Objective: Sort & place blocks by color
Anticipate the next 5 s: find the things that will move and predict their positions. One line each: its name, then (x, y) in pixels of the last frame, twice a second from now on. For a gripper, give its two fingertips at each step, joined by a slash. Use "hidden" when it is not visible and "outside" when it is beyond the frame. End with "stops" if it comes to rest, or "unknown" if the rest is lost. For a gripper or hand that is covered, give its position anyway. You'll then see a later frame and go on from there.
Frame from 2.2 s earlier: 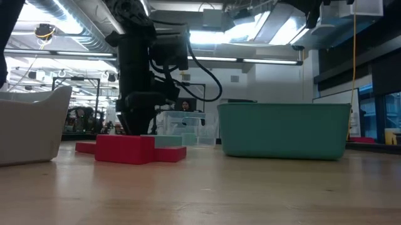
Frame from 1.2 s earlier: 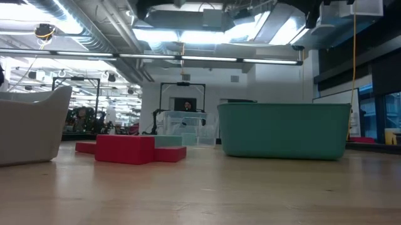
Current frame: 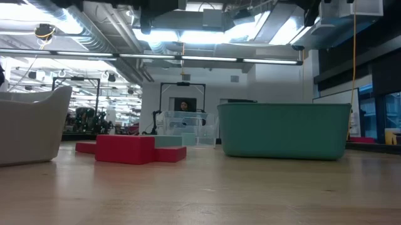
small teal block: (180, 4) (182, 56) (185, 107) (187, 131) (189, 135) (189, 139) stops
robot's left gripper: (187, 2)/outside (183, 69)/(186, 66) (183, 121)/(187, 120) (181, 134)/(183, 135) (181, 134)/(184, 135) (183, 127)/(186, 127) (200, 59)/(204, 54) outside outside stops

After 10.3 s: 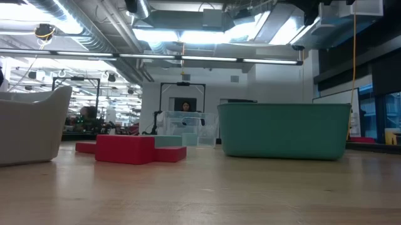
robot's left gripper: outside outside outside (179, 37)/(178, 26) (163, 109)/(170, 99) (159, 139)/(172, 135) (160, 141)/(171, 139) (163, 140)/(168, 139) (169, 94)/(173, 90) outside outside

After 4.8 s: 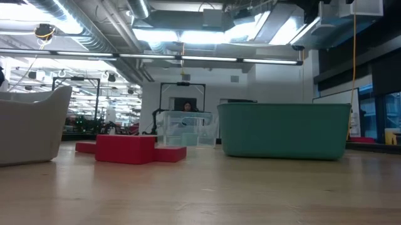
teal rectangular block: hidden hidden (174, 44) (181, 89) (182, 113) (182, 128) (183, 132) (183, 137) stops
robot's left gripper: outside outside (177, 30)/(180, 25) (184, 89)/(188, 86) (185, 116)/(188, 114) (184, 125)/(187, 125) (183, 127)/(187, 125) (184, 115)/(190, 112) (200, 21)/(205, 10) outside outside

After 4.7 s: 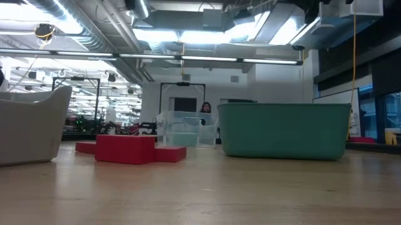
robot's right gripper: outside outside outside outside/(275, 14) (292, 77)/(306, 82) (295, 115)/(311, 117) (289, 129)/(305, 131) (296, 136)/(313, 138) (291, 146)/(308, 148) (295, 152)/(311, 154) (303, 142)/(316, 143)

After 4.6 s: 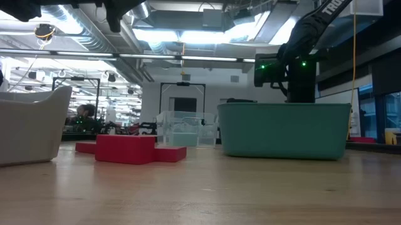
blue block: hidden hidden (303, 98) (279, 51) (280, 14) (283, 4) (284, 4) (271, 39) hidden hidden hidden
robot's right gripper: (297, 152)/(310, 154) (307, 135)/(320, 135) (303, 102)/(312, 105) (270, 26)/(268, 39) outside/(267, 2) outside outside (264, 37)/(265, 47) (273, 113)/(278, 116) (266, 135)/(276, 137) (266, 143)/(277, 144)

